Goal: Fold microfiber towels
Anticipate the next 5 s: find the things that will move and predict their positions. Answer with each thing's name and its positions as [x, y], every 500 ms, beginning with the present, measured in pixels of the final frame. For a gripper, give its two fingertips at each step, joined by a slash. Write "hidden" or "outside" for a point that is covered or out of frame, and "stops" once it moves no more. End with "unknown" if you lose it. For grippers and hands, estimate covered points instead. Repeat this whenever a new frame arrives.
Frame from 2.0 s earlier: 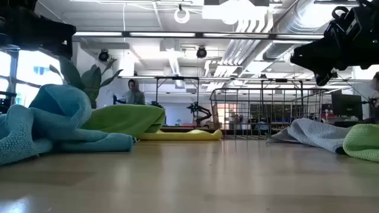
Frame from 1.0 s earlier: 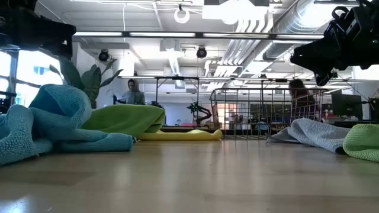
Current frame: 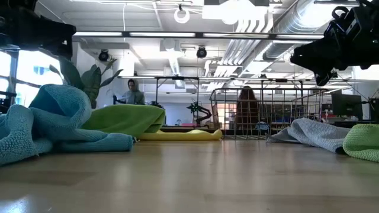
robot's left gripper: [72, 26]/[72, 26] [72, 26]/[72, 26] [72, 26]/[72, 26] [72, 26]/[72, 26] [72, 26]/[72, 26] [73, 18]/[72, 17] [79, 21]/[79, 21] [84, 1]/[84, 1] outside outside outside
robot's right gripper: [293, 52]/[290, 60] [293, 52]/[290, 60] [293, 52]/[290, 60] [293, 52]/[290, 60] [293, 52]/[290, 60] [293, 51]/[290, 59] [290, 46]/[288, 52] [292, 31]/[290, 37] [290, 20]/[288, 25] [266, 18]/[266, 23] [259, 40]/[261, 45]

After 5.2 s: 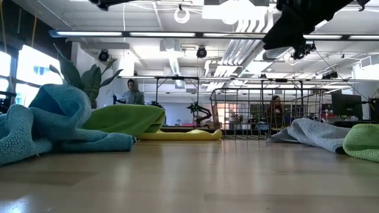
gray microfiber towel: [317, 134] [314, 134] [310, 134] [290, 136] [277, 137] [259, 138] [244, 137] [237, 137] [232, 136] stops
light green textured towel: [370, 143] [368, 143] [367, 143] [361, 144] [357, 146] stops
robot's left gripper: outside [166, 8]/[166, 8] outside outside outside outside outside [169, 34]/[168, 33] [183, 81]/[179, 85] [182, 104]/[177, 113] [182, 100]/[177, 108]
robot's right gripper: [264, 42]/[265, 49] [349, 99]/[343, 104] [366, 143]/[354, 140] [246, 120]/[245, 117] [282, 120]/[278, 122] [273, 149]/[269, 146] [220, 118]/[221, 118] [282, 126]/[278, 126] [295, 132]/[286, 129] [293, 154]/[283, 146] [284, 151]/[280, 146]

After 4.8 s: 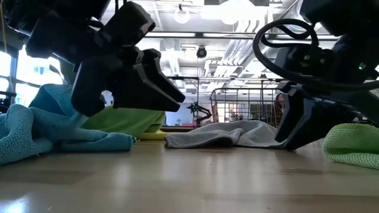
gray microfiber towel: [232, 136] [232, 136] [233, 132] [235, 113] [223, 99] [225, 99] [228, 98] [231, 98] [231, 99] [213, 92] [194, 63]
robot's left gripper: [183, 100]/[178, 108] [180, 98]/[174, 107] [181, 88]/[177, 96] [195, 56]/[196, 62] [199, 61]/[203, 63] [185, 97]/[188, 101] [169, 112]/[171, 120] [162, 121]/[163, 127] [162, 122]/[162, 123] [159, 64]/[159, 64] [160, 4]/[160, 4]
robot's right gripper: [284, 151]/[277, 143] [284, 150]/[284, 150] [264, 110]/[264, 110] [231, 49]/[231, 49] [220, 17]/[220, 17] [223, 15]/[223, 15] [234, 0]/[234, 0] [240, 4]/[240, 4] [243, 6]/[243, 6] [248, 15]/[248, 15] outside

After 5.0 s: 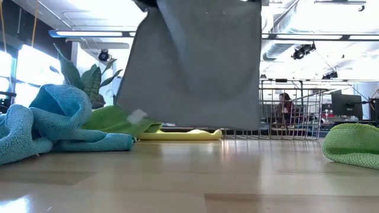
gray microfiber towel: [194, 63] [200, 73] [206, 82] [209, 81] [211, 76] [224, 87] [226, 103] [220, 119] [218, 131] stops
robot's left gripper: [160, 4]/[160, 4] [157, 20]/[157, 20] [149, 61]/[149, 61] [176, 28]/[176, 28] [176, 24]/[176, 24] [160, 45]/[160, 45] [134, 105]/[134, 105] [130, 117]/[130, 117] [146, 118]/[146, 118] [153, 119]/[153, 119] [152, 126]/[152, 126]
robot's right gripper: outside [279, 14]/[279, 14] [289, 21]/[289, 21] [264, 23]/[264, 23] [266, 11]/[266, 11] [315, 36]/[315, 37] [332, 48]/[331, 49] [286, 84]/[285, 84] [271, 106]/[270, 106] [264, 110]/[264, 110] [266, 120]/[265, 119]

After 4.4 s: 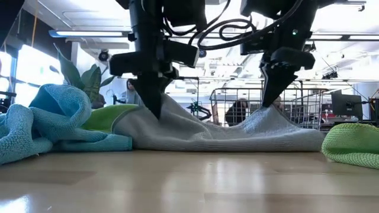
gray microfiber towel: [217, 131] [217, 133] [216, 135] [216, 138] [216, 138] [216, 138] [212, 138] [212, 138] [212, 138] [212, 138] [196, 134]
blue microfiber towel: [54, 127] [54, 127] [54, 127] [54, 127] [54, 127] [54, 127] [54, 127] [54, 127] [54, 127] [52, 127] [47, 129]
robot's left gripper: [154, 119]/[154, 119] [152, 124]/[152, 124] [154, 124]/[150, 126] [142, 119]/[139, 122] [131, 109]/[128, 111] [120, 111]/[115, 112] [123, 97]/[125, 92] [126, 114]/[131, 108] [118, 124]/[123, 118] [117, 131]/[118, 130] [98, 121]/[98, 120]
robot's right gripper: [264, 107]/[264, 107] [266, 120]/[266, 119] [266, 120]/[264, 117] [268, 118]/[266, 116] [268, 130]/[266, 127] [274, 146]/[272, 143] [265, 144]/[262, 141] [265, 144]/[262, 141] [265, 144]/[262, 141] [264, 144]/[262, 140] [261, 142]/[260, 139]

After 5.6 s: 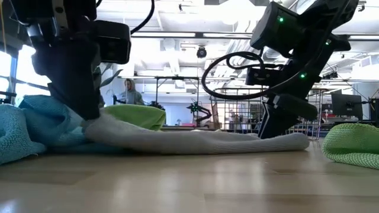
gray microfiber towel: [192, 139] [200, 140] [200, 141] [206, 142] [216, 143] [226, 146] [226, 146] [230, 146] [240, 145] [259, 141] [277, 138]
robot's left gripper: [99, 120]/[99, 117] [118, 112]/[116, 100] [142, 107]/[140, 102] [134, 137]/[131, 135] [123, 146]/[121, 142] [150, 124]/[149, 118] [157, 133]/[158, 134] [157, 151]/[157, 154] [156, 151]/[157, 155] [158, 142]/[158, 144] [164, 118]/[164, 117]
robot's right gripper: [261, 143]/[260, 139] [264, 134]/[263, 131] [275, 136]/[273, 133] [300, 150]/[297, 147] [303, 150]/[299, 146] [298, 112]/[296, 110] [310, 123]/[315, 123] [318, 142]/[330, 144] [313, 138]/[322, 145] [323, 144]/[324, 145] [340, 115]/[340, 115]

